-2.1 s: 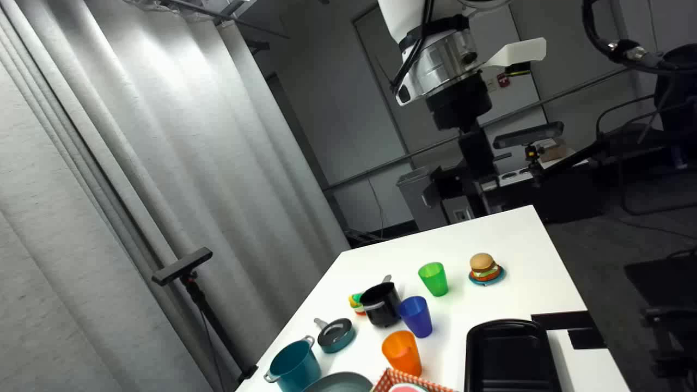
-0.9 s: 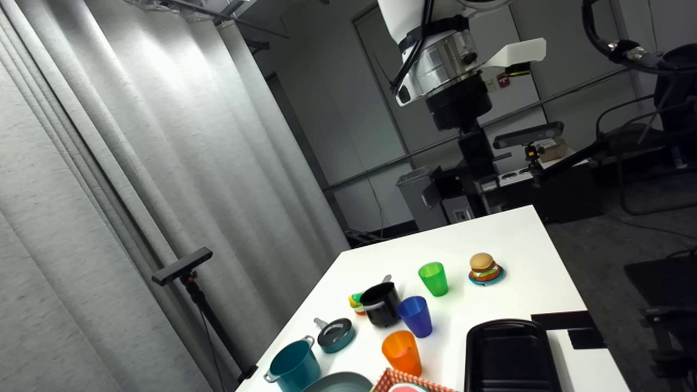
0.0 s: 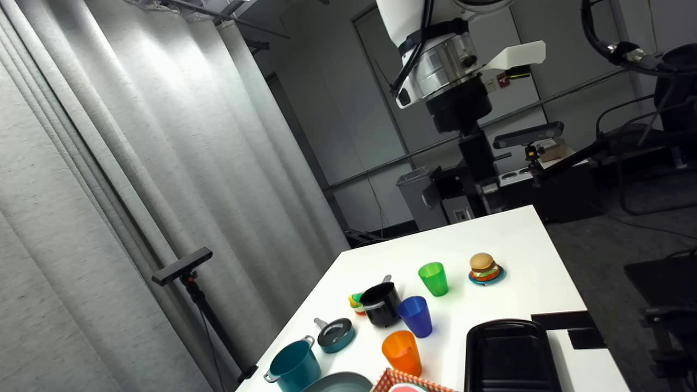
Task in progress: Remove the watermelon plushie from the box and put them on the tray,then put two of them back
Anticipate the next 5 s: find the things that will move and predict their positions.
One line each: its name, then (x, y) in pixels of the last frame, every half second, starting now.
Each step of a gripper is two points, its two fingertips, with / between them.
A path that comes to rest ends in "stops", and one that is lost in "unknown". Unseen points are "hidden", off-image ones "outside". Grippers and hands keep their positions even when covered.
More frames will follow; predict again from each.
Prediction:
gripper: (493, 185)/(498, 205) (492, 207)/(499, 231) (469, 242)/(475, 272) (452, 277)/(460, 315) (429, 306)/(430, 351) (416, 338)/(402, 391) (423, 363)/outside (429, 350)/outside (437, 360)/outside (435, 375)/outside (426, 389)/outside

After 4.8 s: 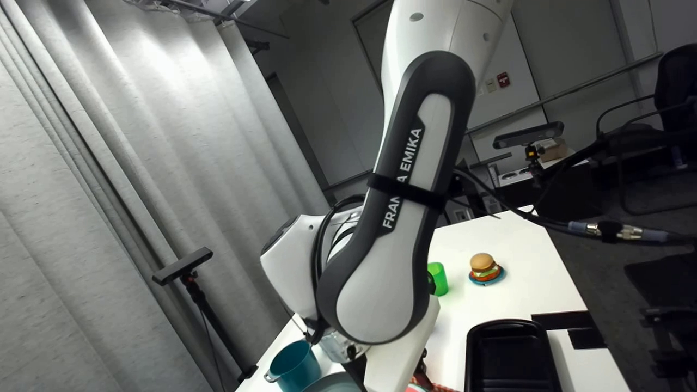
watermelon slice plushie: (406, 389) hidden hidden hidden (428, 370) (455, 345) (484, 326) (504, 323) (509, 333) (513, 342) (512, 349)
gripper: (427, 388)/outside (429, 386)/outside outside outside (425, 375)/(422, 381) (453, 332)/(452, 337) (493, 317)/(492, 321) (503, 314)/(502, 319) (501, 313)/(500, 320) (497, 300)/(490, 331) (487, 292)/(477, 333)

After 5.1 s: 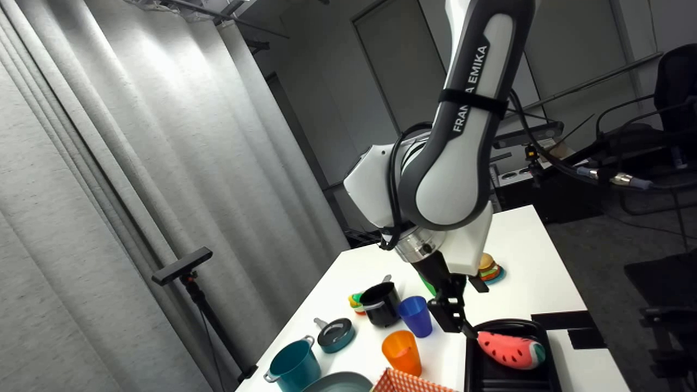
gripper: (484, 292)/(474, 333) (460, 295)/(451, 337) (431, 313)/(425, 361) (410, 338)/(403, 391) (396, 365)/outside outside outside outside outside outside (385, 391)/outside

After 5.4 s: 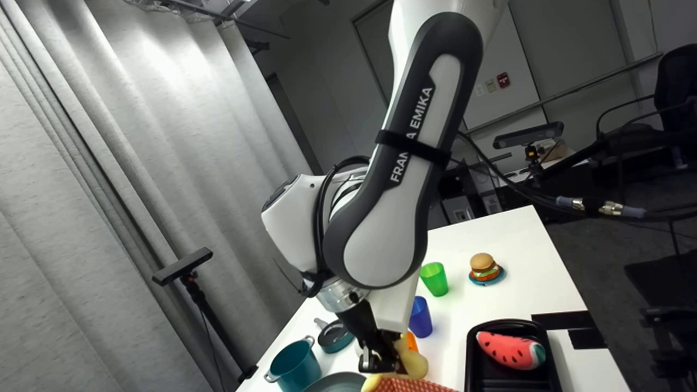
yellow banana plushie: (397, 365) (443, 336) (466, 328) (486, 324) (497, 351) (508, 377) stops
gripper: (405, 361)/(403, 369) (449, 333)/(448, 340) (485, 321)/(485, 327) (490, 315)/(488, 334) (488, 299)/(483, 341) (481, 297)/(475, 340) (443, 297)/(439, 340) (412, 325)/(417, 373) (396, 349)/outside (389, 357)/outside (389, 360)/outside

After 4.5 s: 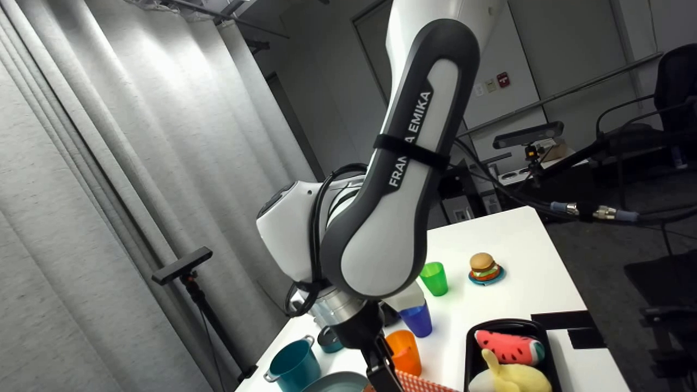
gripper: (389, 357)/outside (389, 360)/outside (389, 360)/outside (389, 361)/outside (390, 361)/outside (391, 369)/outside (393, 375)/outside outside outside outside outside

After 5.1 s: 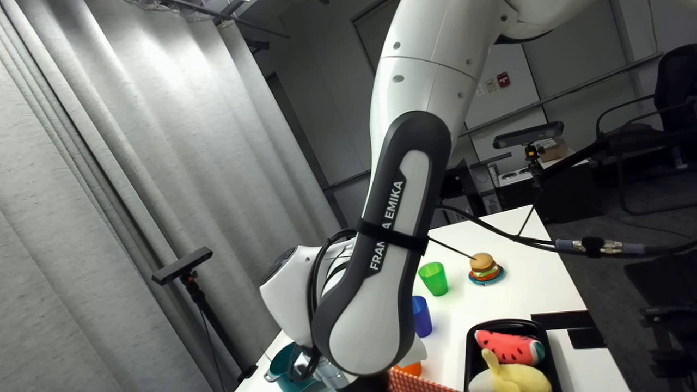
round purple plushie: hidden hidden hidden hidden hidden hidden (428, 386) (418, 361) (410, 334) (408, 314) (411, 313)
gripper: outside outside outside outside outside outside outside (437, 383)/(437, 383) (421, 345)/(421, 345) (420, 323)/(420, 323) (426, 324)/(426, 324)

